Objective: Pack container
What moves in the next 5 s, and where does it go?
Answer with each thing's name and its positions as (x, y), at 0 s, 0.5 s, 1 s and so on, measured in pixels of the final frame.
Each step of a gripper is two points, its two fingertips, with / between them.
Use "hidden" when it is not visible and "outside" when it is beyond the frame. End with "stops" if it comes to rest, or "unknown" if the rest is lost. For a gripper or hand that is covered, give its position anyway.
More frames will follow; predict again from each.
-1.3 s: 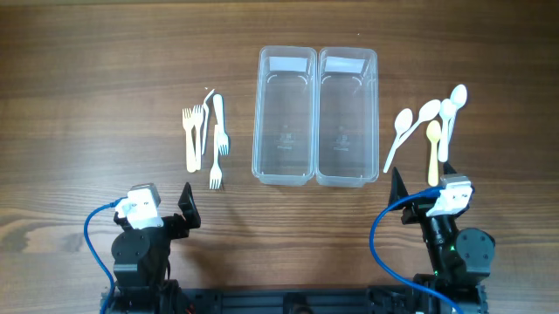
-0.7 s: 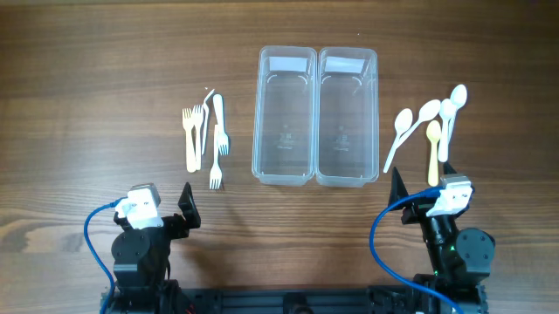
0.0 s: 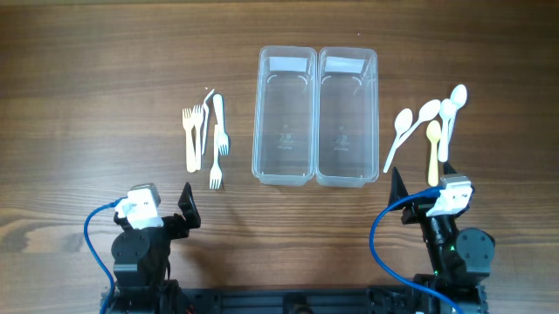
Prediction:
white plastic spoon: (397, 140) (397, 140) (397, 140) (397, 140) (397, 140) (397, 140) (394, 140) (390, 138) (388, 137) stops
robot's left gripper: (144, 191)/(187, 185) (156, 186)/(197, 183) (149, 162)/(193, 153) (155, 146)/(197, 135) stops
robot's right gripper: (396, 169)/(442, 164) (392, 167)/(434, 161) (396, 128)/(439, 129) (416, 88)/(458, 96) (405, 111)/(434, 124) (385, 119)/(407, 128) (387, 126)/(406, 134) (390, 126)/(405, 132) (388, 104)/(409, 113) (387, 105)/(410, 115) (386, 111)/(406, 120)

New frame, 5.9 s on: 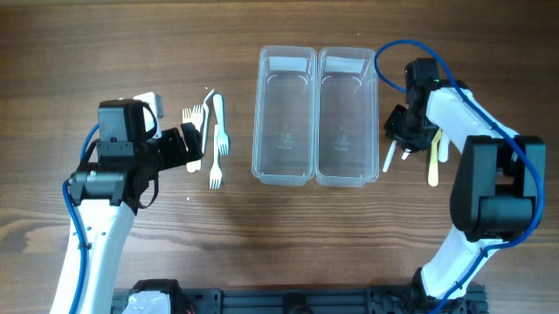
white plastic spoon: (395, 140) (404, 124) (395, 100) (346, 126) (341, 136) stops
white plastic spoon: (421, 132) (421, 132) (421, 132) (421, 132) (421, 132) (421, 132) (421, 132) (420, 125) (396, 98) (353, 108) (345, 127)
robot's right gripper: (395, 139)/(406, 145) (406, 129)/(407, 129) (384, 92)/(385, 92) (339, 117)/(351, 119) (426, 91)/(450, 104) (422, 124)/(436, 132) (410, 132)/(422, 139) (416, 137)/(418, 138) (390, 99)/(392, 100) (338, 112)/(352, 113) (422, 80)/(445, 86)

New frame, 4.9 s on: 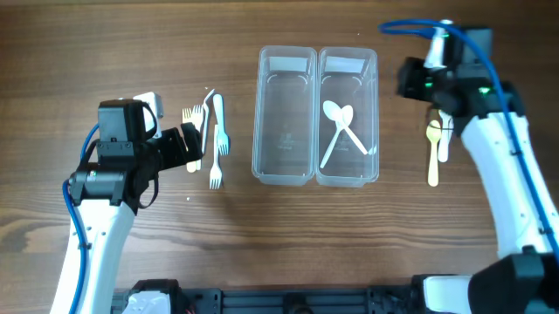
yellow plastic spoon: (433, 153) (433, 153) (433, 153) (431, 153) (430, 153) (425, 152) (382, 105) (345, 124) (338, 127) stops
robot's right gripper: (402, 73)/(426, 78) (425, 124)/(443, 128) (421, 143)/(441, 147) (425, 148)/(434, 150) (427, 148)/(432, 149) (423, 148)/(425, 148) (377, 101)/(379, 101) (338, 109)/(356, 110) (450, 79)/(478, 89) (441, 112)/(463, 122) (427, 119)/(443, 126)

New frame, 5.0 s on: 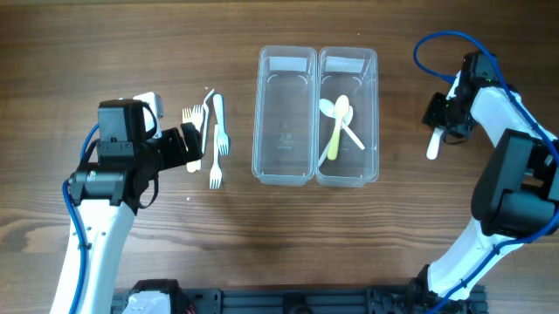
white spoon with wide handle: (440, 129) (438, 128) (438, 128) (438, 128) (431, 127) (424, 126) (424, 126) (422, 127) (420, 127) stops
robot's right gripper: (427, 119)/(444, 126) (427, 114)/(447, 123) (425, 107)/(445, 116) (422, 113)/(441, 122) (421, 111)/(441, 122) (415, 111)/(434, 120) (404, 101)/(426, 107) (405, 111)/(429, 117) (407, 121)/(422, 124) (414, 126)/(417, 126) (414, 115)/(427, 119)

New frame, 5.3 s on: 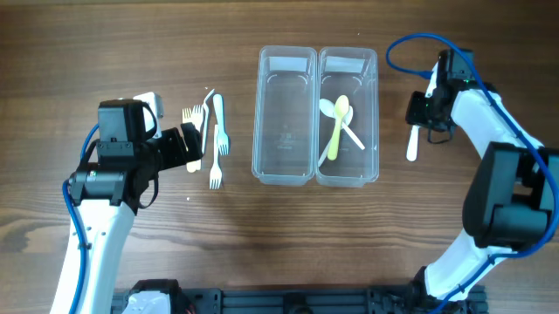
white spoon with wide handle: (416, 129) (416, 127) (407, 108) (345, 103) (333, 128) (327, 137) (324, 142) stops
robot's right gripper: (412, 117)/(425, 120) (414, 126)/(416, 127) (421, 98)/(423, 98) (337, 96)/(340, 96) (340, 81)/(365, 80) (430, 81)/(453, 90) (431, 102)/(446, 114) (430, 102)/(441, 113) (431, 113)/(442, 122) (438, 121)/(443, 124) (421, 114)/(422, 114)

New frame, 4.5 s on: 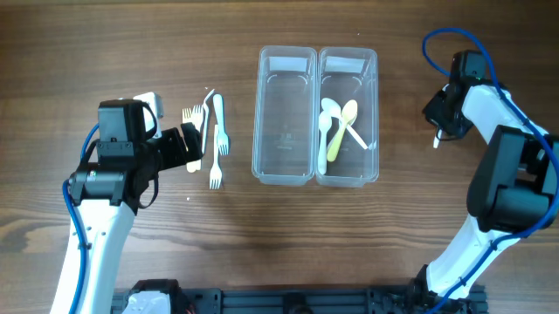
white plastic spoon: (442, 115) (429, 111) (404, 102) (352, 80) (325, 104) stops
yellow plastic fork: (189, 140) (189, 140) (189, 140) (189, 140) (189, 140) (189, 140) (189, 140) (189, 140) (186, 140) (181, 151) (209, 99)
robot's left gripper: (155, 147)/(198, 137) (155, 147)/(198, 137) (155, 147)/(198, 137) (155, 147)/(198, 137) (155, 146)/(198, 136) (162, 154)/(202, 142) (163, 141)/(195, 138) (167, 132)/(192, 135) (174, 138)/(190, 139) (181, 146)/(182, 146) (214, 94)/(215, 94)
robot's right gripper: (438, 121)/(443, 124) (421, 114)/(422, 114) (424, 94)/(425, 94) (350, 91)/(350, 91) (351, 68)/(379, 71) (445, 53)/(481, 76) (445, 53)/(480, 78) (444, 56)/(479, 80) stops

